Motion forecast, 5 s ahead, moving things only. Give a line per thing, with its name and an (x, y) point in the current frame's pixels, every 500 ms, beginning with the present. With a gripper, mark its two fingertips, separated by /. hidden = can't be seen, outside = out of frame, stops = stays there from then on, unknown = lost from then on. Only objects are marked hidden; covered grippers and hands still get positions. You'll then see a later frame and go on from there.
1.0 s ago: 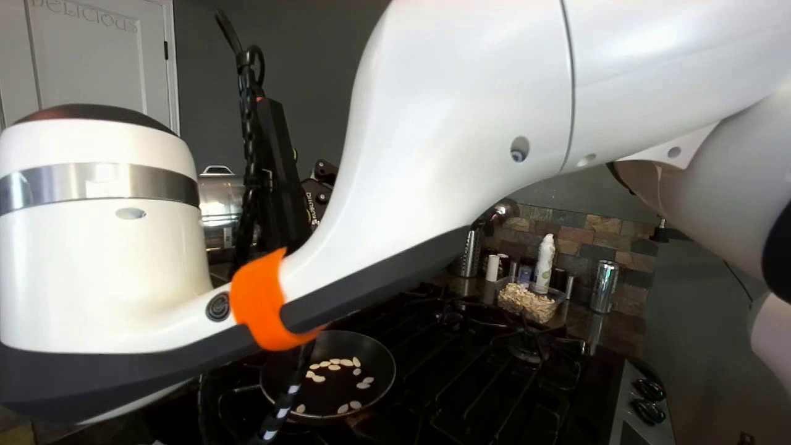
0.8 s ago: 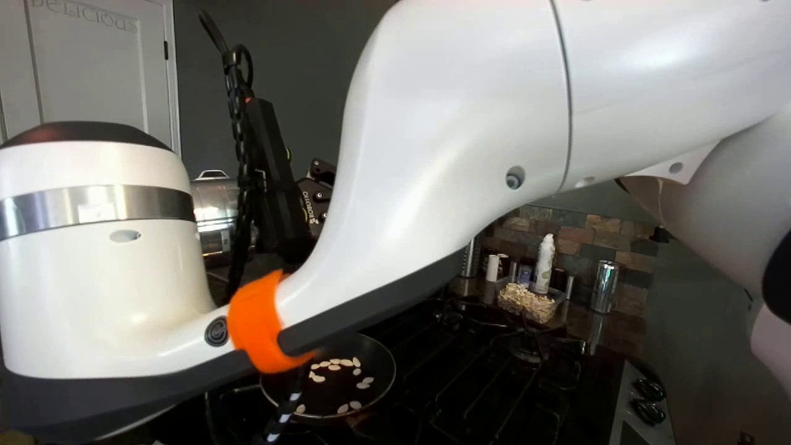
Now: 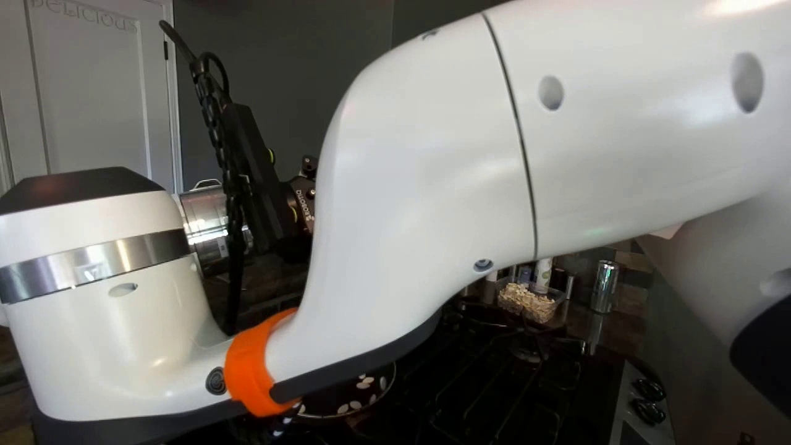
red measuring cup with metal handle: hidden hidden hidden hidden hidden hidden hidden (339, 226) (293, 228) (258, 230) (251, 235)
gripper: (380, 184)/(384, 193) (374, 179)/(379, 188) (367, 167)/(373, 176) (361, 156)/(367, 165) (361, 156)/(367, 165) (381, 171)/(385, 181) (390, 191)/(391, 201) (357, 208)/(355, 217) (305, 216)/(301, 224) (268, 226)/(264, 232) (267, 233)/(262, 239)

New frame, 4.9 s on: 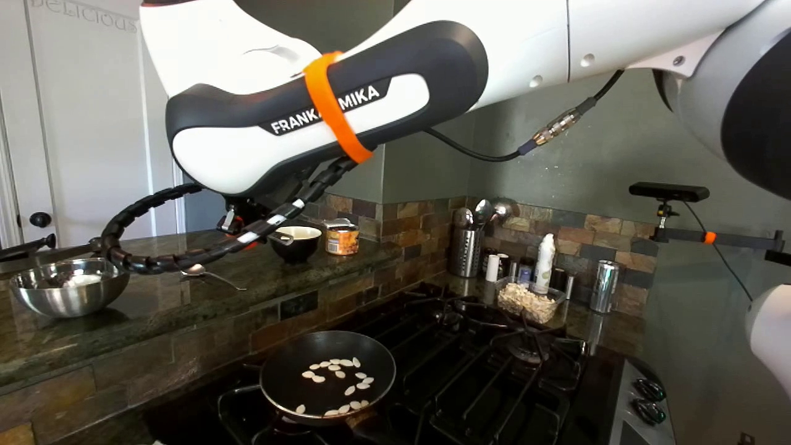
red measuring cup with metal handle: (252, 235) (249, 235) (242, 231) (242, 241) (244, 247) (240, 252) (233, 255) stops
gripper: (268, 233)/(263, 239) (266, 231)/(261, 237) (258, 233)/(253, 237) (260, 243)/(254, 247) (261, 250)/(255, 254) (257, 254)/(251, 257) (249, 258)/(243, 261) (244, 262)/(237, 266) (249, 250)/(223, 266) (243, 244)/(204, 264) (255, 241)/(210, 260)

